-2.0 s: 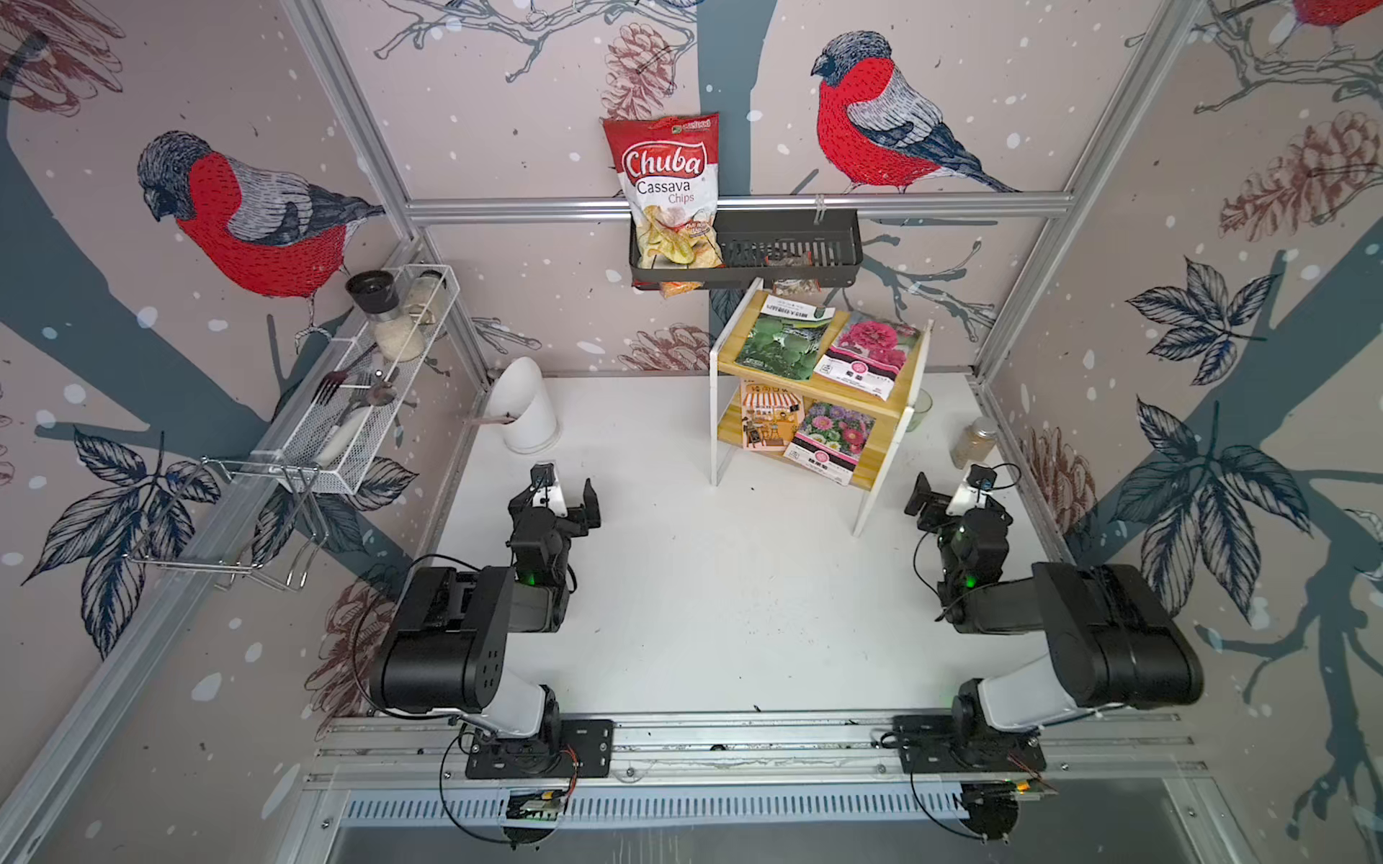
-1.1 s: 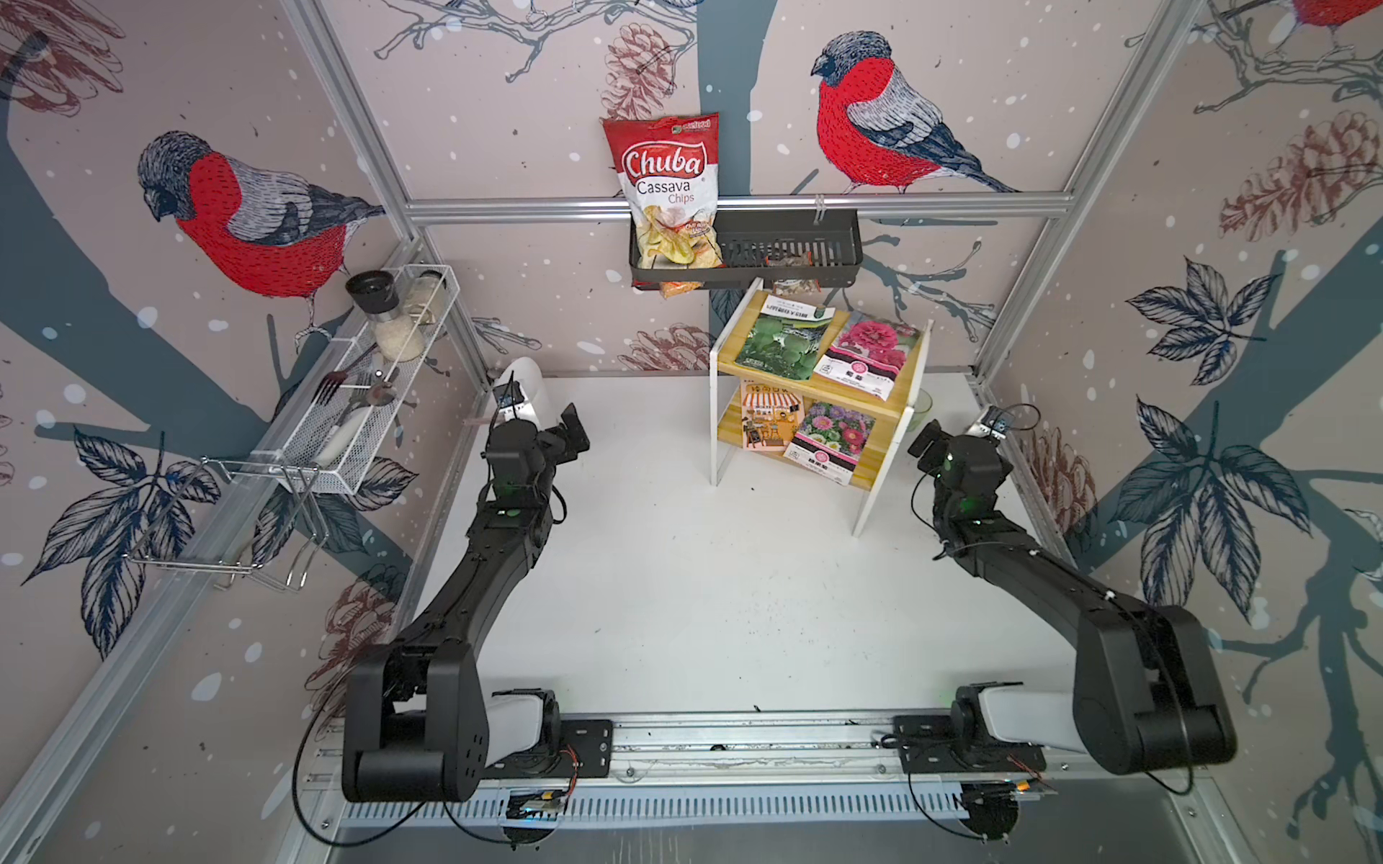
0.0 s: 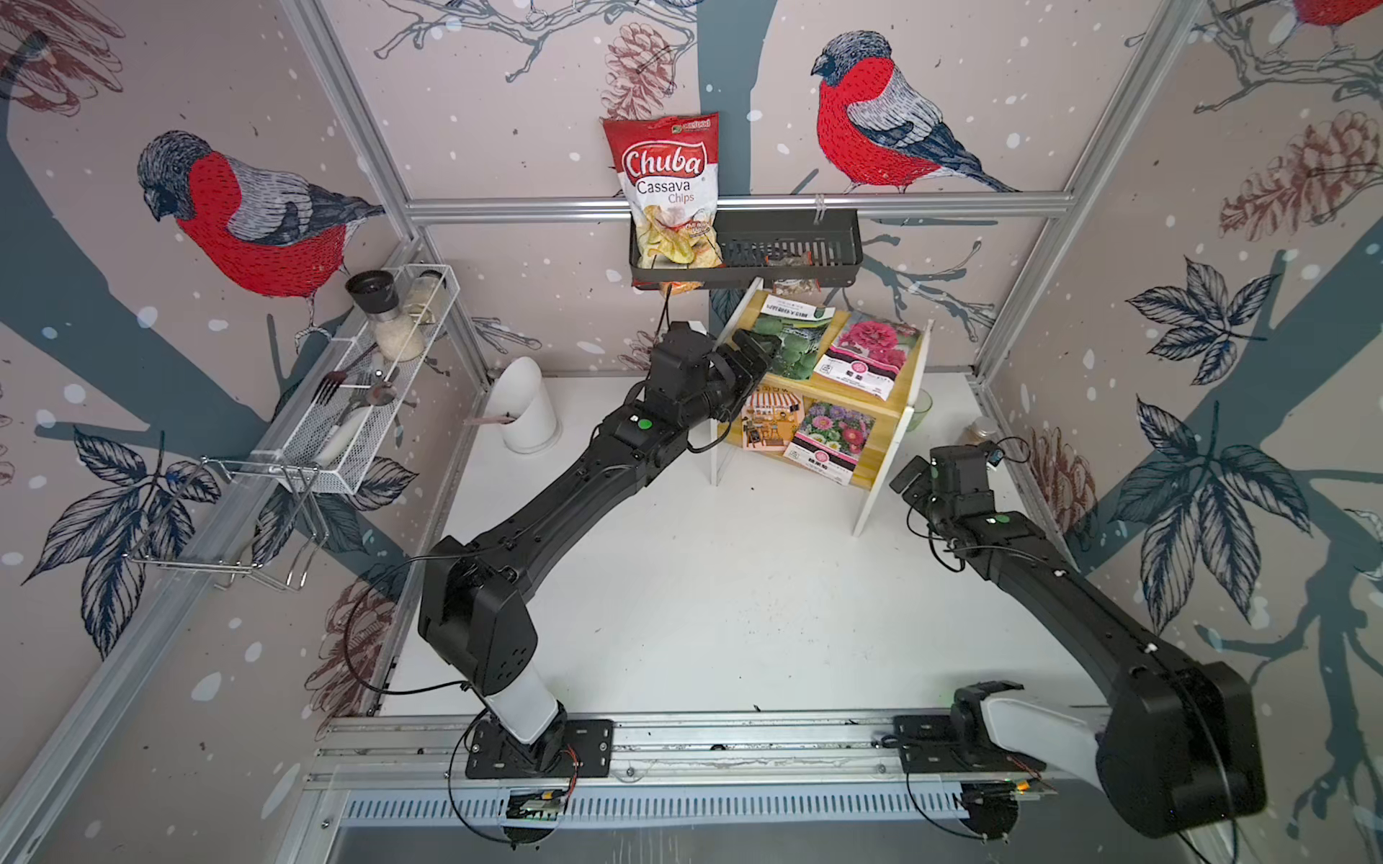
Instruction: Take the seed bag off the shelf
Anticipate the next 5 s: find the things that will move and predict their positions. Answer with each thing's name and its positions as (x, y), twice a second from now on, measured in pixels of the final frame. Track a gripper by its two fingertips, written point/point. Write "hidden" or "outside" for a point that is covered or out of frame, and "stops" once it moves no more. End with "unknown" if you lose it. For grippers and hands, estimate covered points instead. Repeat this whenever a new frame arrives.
green seed bag: (787, 337) (784, 339) (778, 343) (776, 343) (774, 355) (753, 326) (660, 387) (626, 479) (620, 527) stops
robot's left gripper: (753, 380)/(779, 341) (755, 400)/(782, 362) (750, 395)/(769, 372) (758, 383)/(767, 371) (759, 384)/(759, 383) (743, 359)/(744, 357) (637, 400)/(638, 399) (620, 500)/(620, 499) (601, 571)/(616, 544) (597, 580)/(620, 539) (599, 564)/(625, 524)
robot's right gripper: (906, 470)/(950, 506) (902, 481)/(944, 519) (902, 483)/(943, 521) (898, 481)/(938, 519) (898, 480)/(937, 518) (894, 479)/(934, 518) (895, 481)/(936, 521) (852, 500)/(895, 536) (870, 494)/(911, 535) (891, 471)/(931, 513) (852, 490)/(898, 524)

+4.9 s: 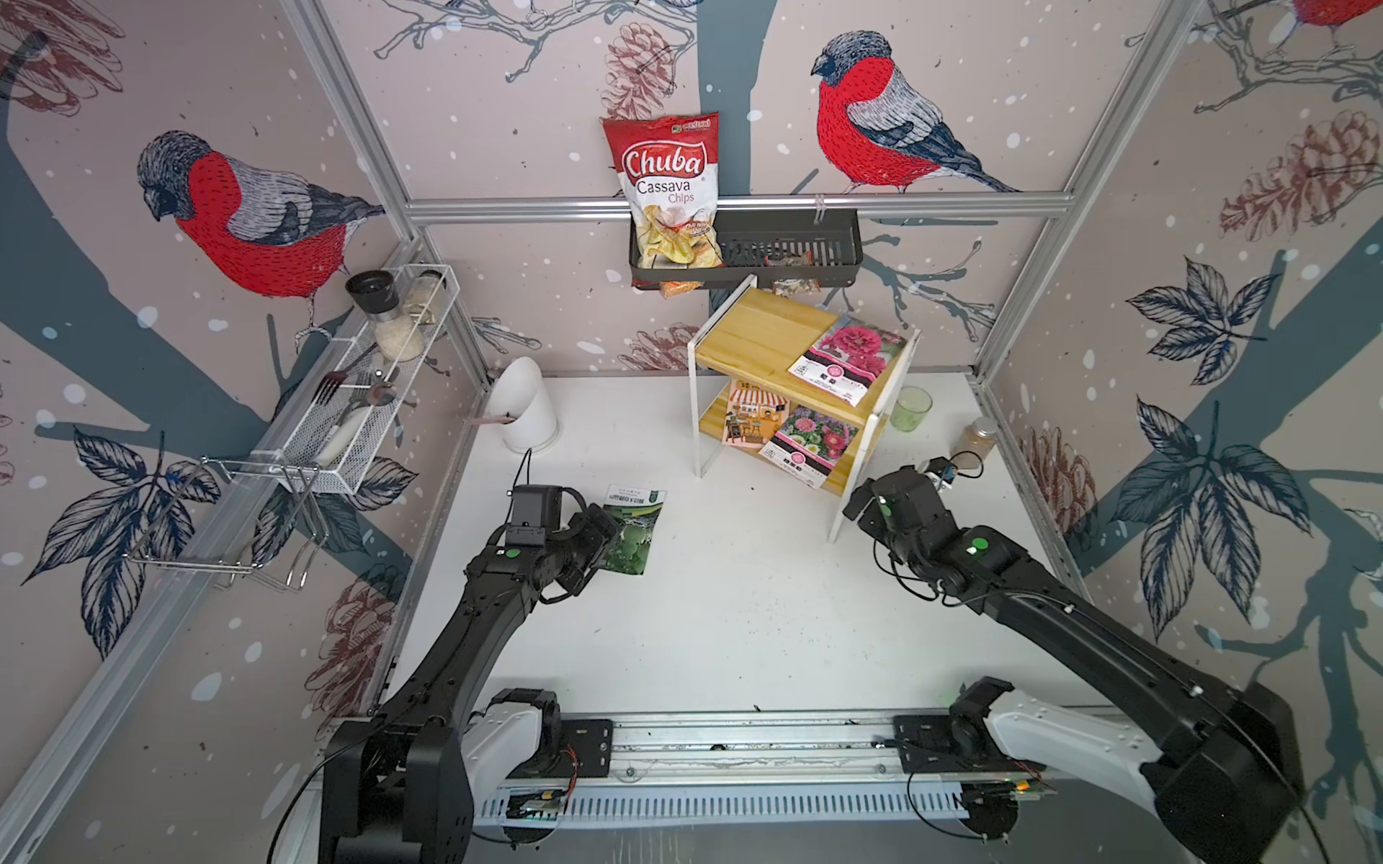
pink seed bag: (847, 359) (852, 354) (857, 350) (862, 346) (862, 346) (862, 346) (862, 344) (862, 342) (857, 338) (845, 347) (810, 433)
robot's right gripper: (855, 492)/(902, 525) (860, 485)/(907, 521) (826, 514)/(877, 543) (896, 468)/(940, 508) (913, 449)/(957, 491) (826, 431)/(849, 481) (834, 369)/(839, 426) (855, 355)/(853, 413) (840, 369)/(838, 423) (832, 380)/(835, 430) (829, 399)/(835, 434)

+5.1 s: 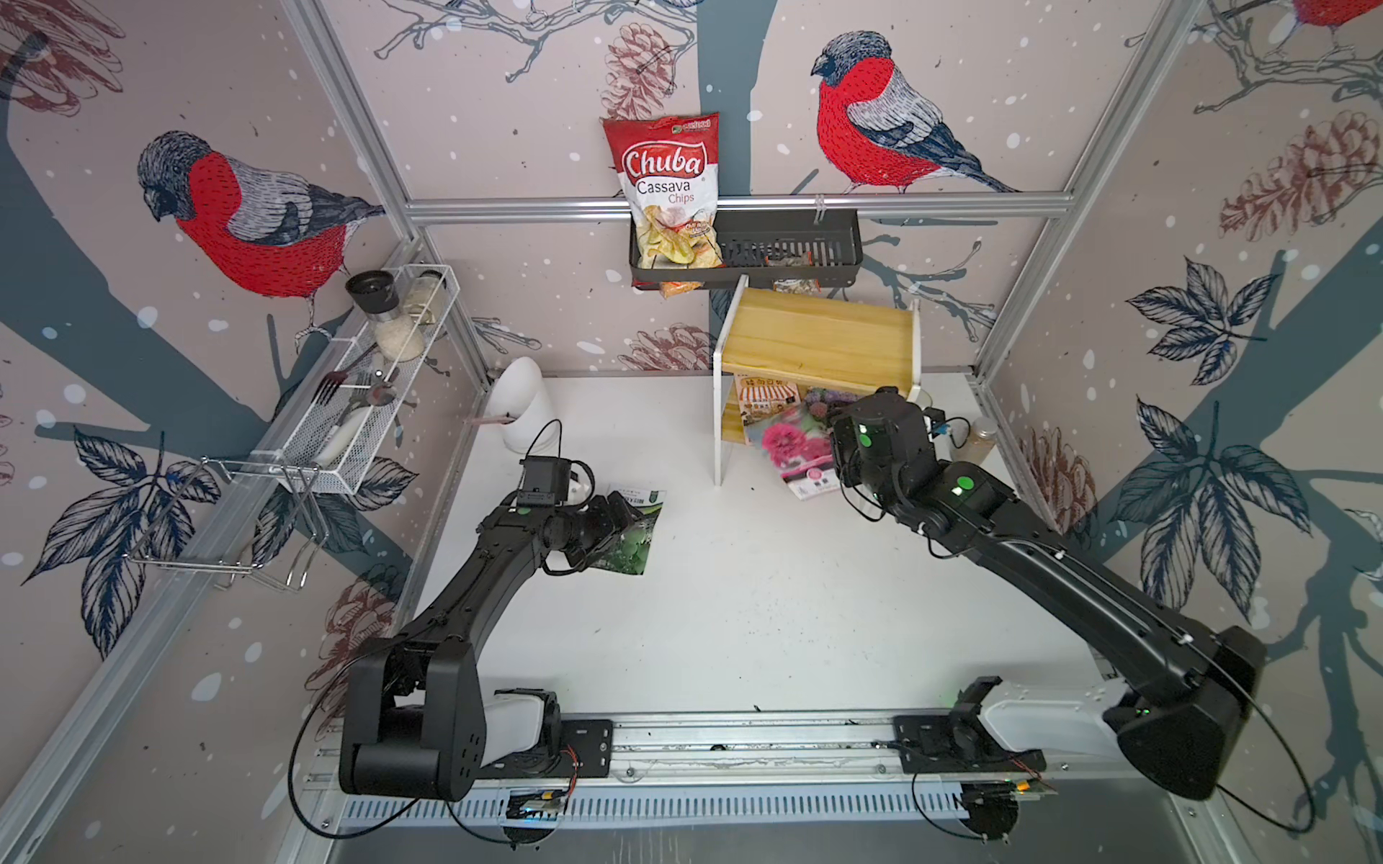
pink seed bag: (802, 454) (783, 514) (776, 538) stops
robot's right gripper: (833, 402)/(838, 433) (815, 417)/(840, 458) (779, 510)/(831, 523) (759, 533)/(809, 526) (760, 492)/(812, 488) (752, 499)/(802, 509) (836, 478)/(867, 515) (841, 449)/(866, 489) (836, 446)/(858, 485) (835, 448)/(849, 473) (837, 450)/(848, 471)

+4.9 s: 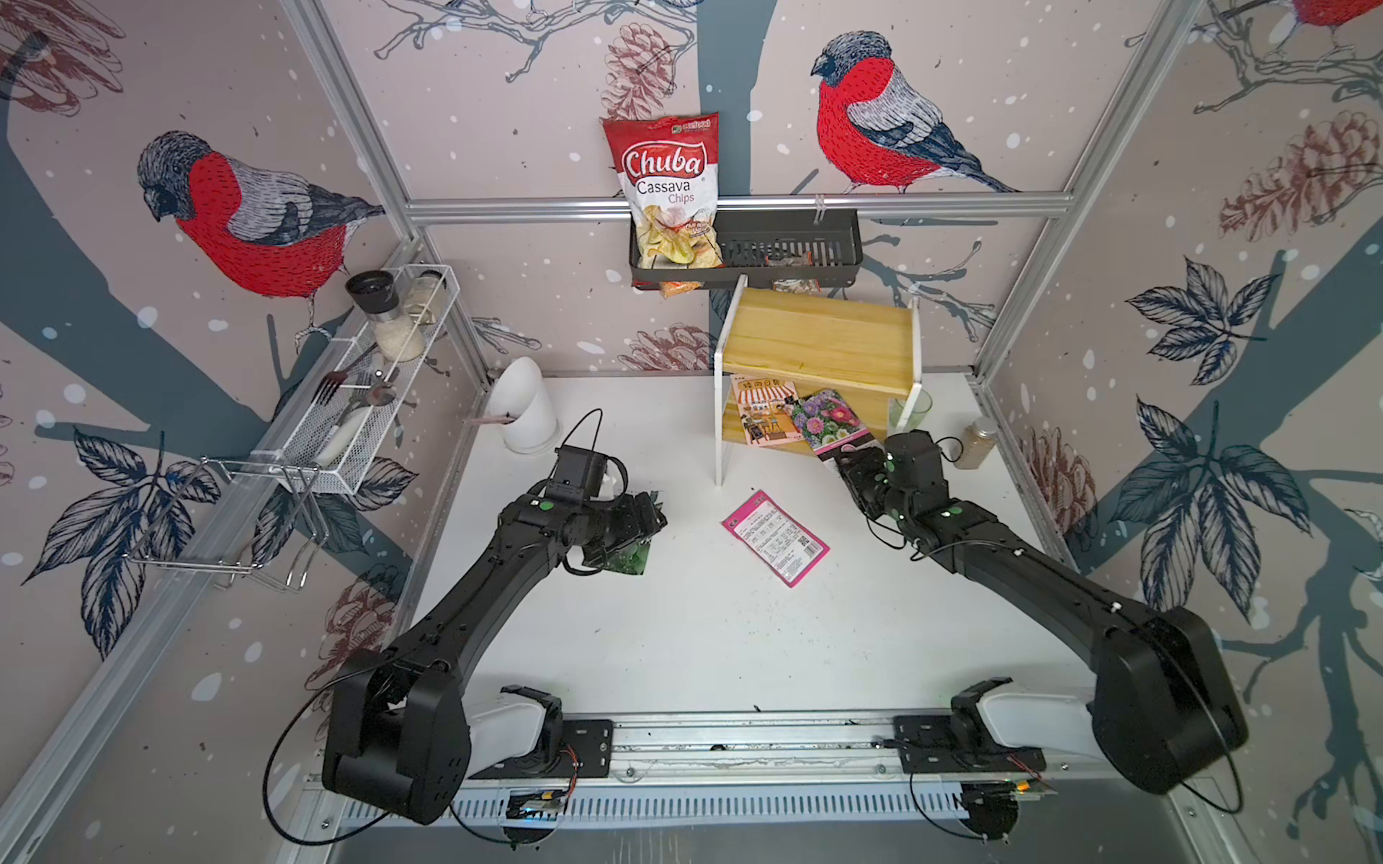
robot's right gripper: (837, 455)/(845, 472) (871, 430)/(887, 462) (848, 444)/(871, 485) (833, 434)/(854, 477) (840, 439)/(858, 481) (850, 435)/(864, 467) (853, 422)/(872, 465) (871, 447)/(887, 487) (853, 432)/(870, 467) (843, 417)/(857, 447) (845, 427)/(856, 449)

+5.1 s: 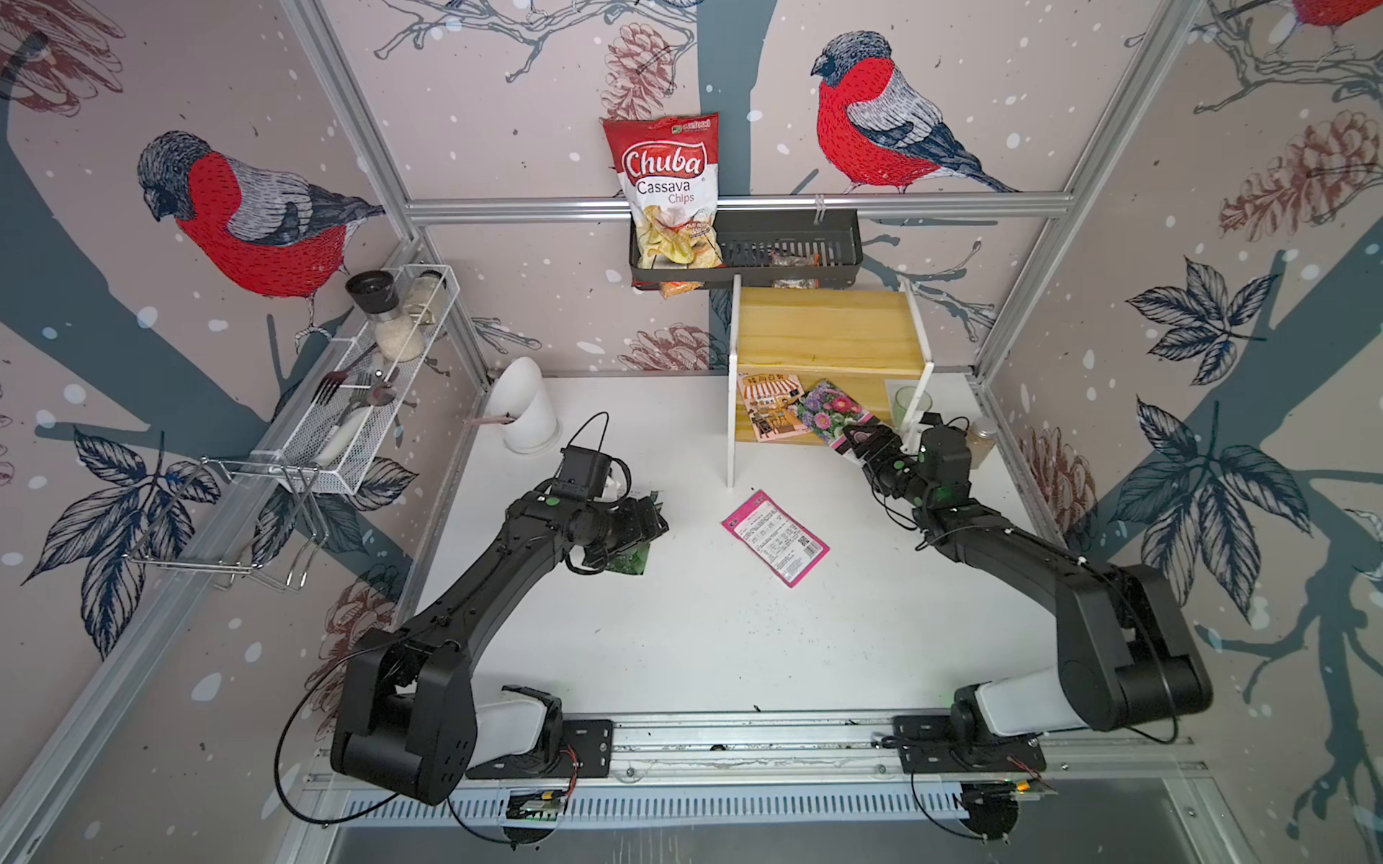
multicolour flower seed bag: (834, 415) (832, 417) (832, 419) (832, 420) (835, 429) (856, 489) (890, 540) (899, 555) stops
wooden two-tier shelf: (826, 374) (823, 374) (823, 374) (821, 374) (815, 376) (815, 376) (815, 376) (815, 376) (815, 376) (810, 378) (796, 386)
robot's left gripper: (628, 547)/(667, 527) (628, 546)/(666, 526) (628, 550)/(666, 529) (628, 549)/(666, 528) (629, 544)/(667, 523) (637, 544)/(674, 522) (694, 538)/(727, 509) (750, 491)/(776, 455) (767, 464)/(789, 427) (773, 450)/(794, 412) (770, 453)/(787, 418)
robot's right gripper: (845, 428)/(855, 449) (845, 433)/(854, 452) (845, 435)/(854, 455) (846, 448)/(846, 449) (840, 449)/(841, 451) (865, 521)/(866, 523) (909, 553)/(908, 577) (908, 562)/(917, 614) stops

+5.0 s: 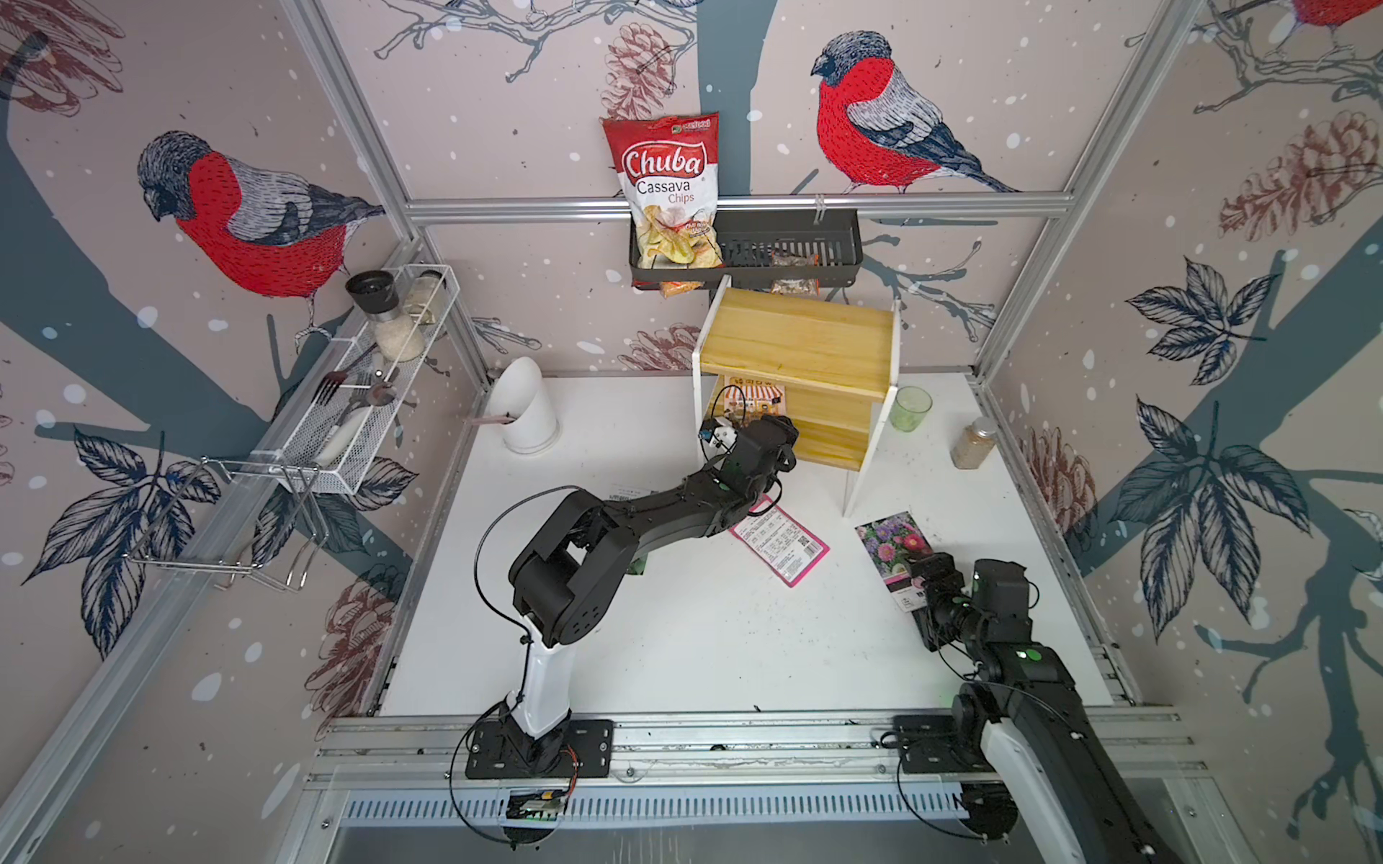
orange seed bag: (752, 406) (752, 406) (754, 406) (757, 409) (758, 413) (758, 420) (757, 419) (754, 425) (755, 423) (752, 445) (711, 512)
robot's left gripper: (770, 455)/(788, 419) (782, 469)/(799, 438) (754, 455)/(771, 415) (741, 452)/(754, 414) (749, 457)/(759, 431) (748, 463)/(757, 443) (747, 449)/(754, 436) (744, 457)/(747, 452) (749, 444)/(749, 443) (745, 462)/(746, 461) (691, 542)/(692, 541)

